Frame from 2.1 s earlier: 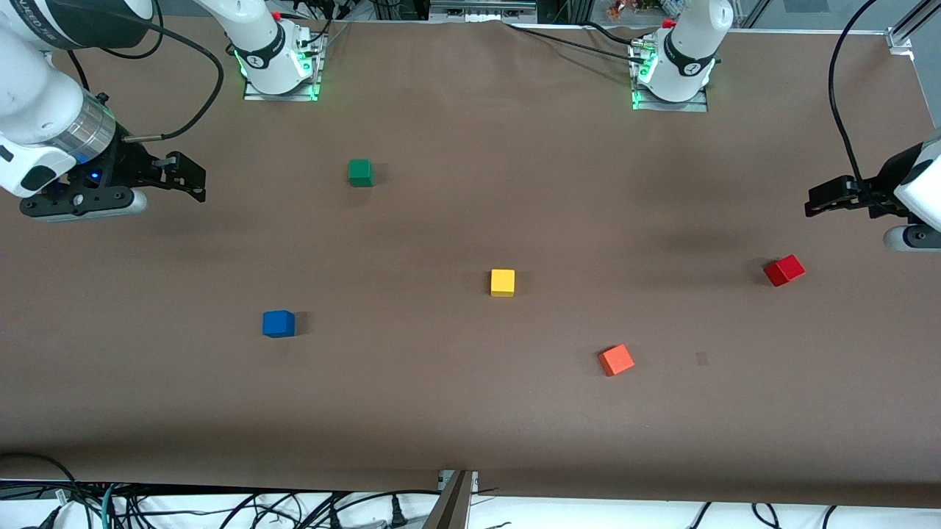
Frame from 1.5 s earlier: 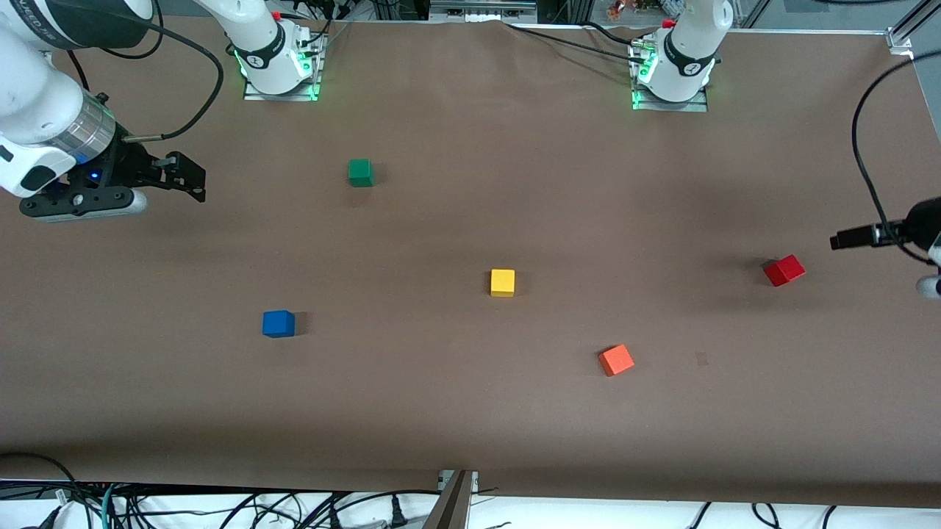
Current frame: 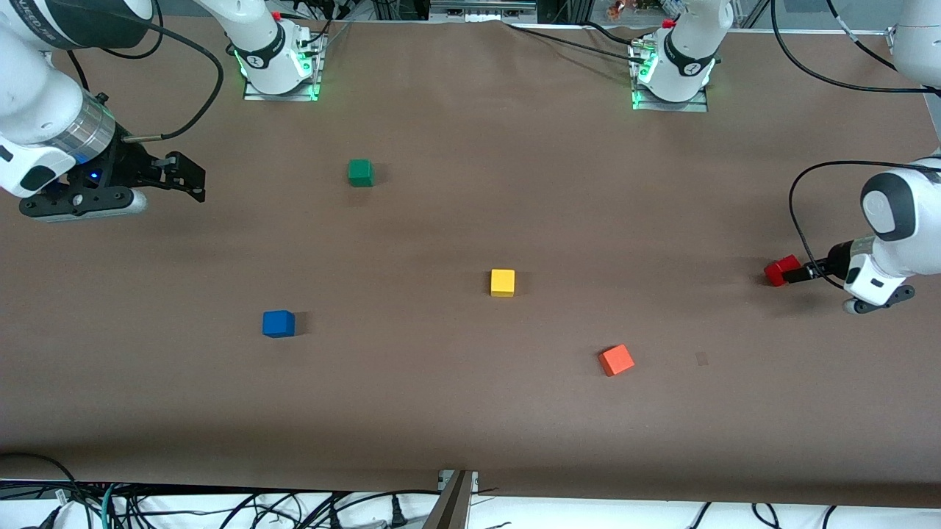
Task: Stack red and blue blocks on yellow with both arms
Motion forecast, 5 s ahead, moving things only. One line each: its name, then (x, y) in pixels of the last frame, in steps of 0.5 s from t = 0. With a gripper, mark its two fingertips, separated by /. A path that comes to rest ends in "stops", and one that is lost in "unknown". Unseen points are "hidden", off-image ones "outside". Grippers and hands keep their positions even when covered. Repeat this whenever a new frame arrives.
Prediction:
red block: (784, 270) (784, 270) (784, 271) (763, 279) (704, 292) (553, 277) hidden (502, 270) stops
robot's left gripper: (786, 277)/(821, 266) (776, 271)/(810, 260) (775, 271)/(796, 263) (775, 274)/(796, 268) (688, 286)/(714, 284) (540, 266)/(566, 264) (495, 258)/(519, 257) (486, 260)/(510, 260) (489, 265)/(513, 266) (484, 268)/(519, 269) (535, 302)/(582, 296)
robot's right gripper: (144, 204)/(200, 198) (144, 204)/(200, 198) (144, 204)/(200, 198) (143, 204)/(200, 198) (143, 211)/(200, 205) (163, 241)/(215, 235) (197, 291)/(243, 285) (246, 321)/(285, 317) (259, 326)/(294, 322) (265, 329)/(288, 327) (273, 327)/(297, 324)

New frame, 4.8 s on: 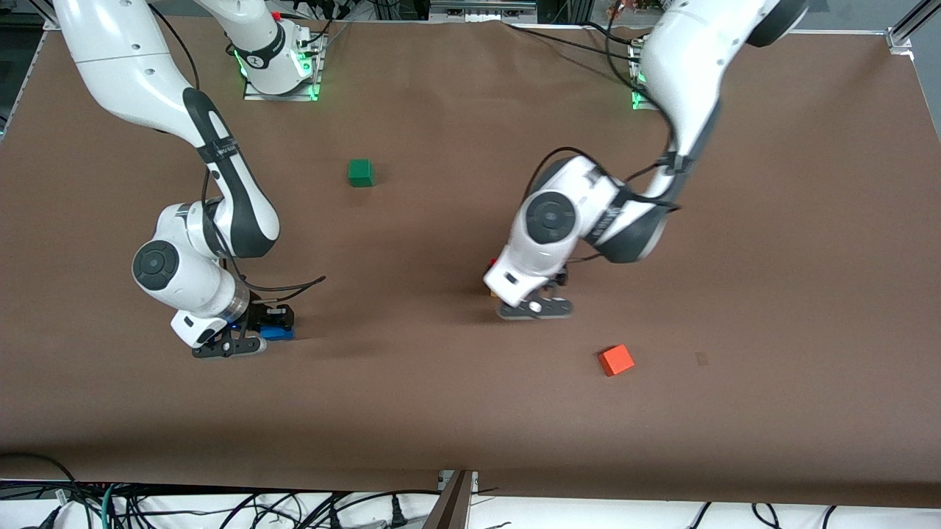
blue block: (276, 326) (331, 306) (430, 269) (481, 258) hidden hidden hidden hidden hidden hidden hidden
robot's left gripper: (502, 288)/(545, 286) (594, 314)/(646, 307) (739, 299)/(799, 297) (793, 275)/(853, 273) (800, 231)/(859, 228) (787, 220)/(843, 217) stops
robot's right gripper: (265, 329)/(288, 327) (310, 311)/(335, 310) (418, 265)/(444, 268) (476, 248)/(501, 251) (483, 258)/(508, 260) (487, 258)/(511, 259) (487, 261)/(512, 261) (489, 261)/(514, 261) (490, 264)/(515, 265) (480, 263)/(523, 264) (440, 268)/(487, 275)

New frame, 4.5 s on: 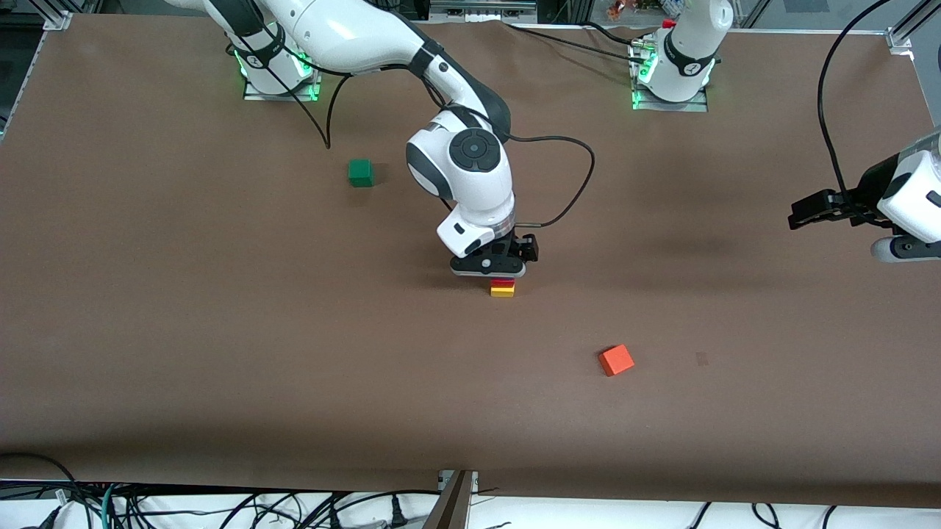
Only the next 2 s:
robot's right gripper: (480, 263)/(522, 265) (438, 268)/(485, 275) (342, 241)/(394, 250) (226, 189)/(280, 194) (145, 155)/(201, 153)

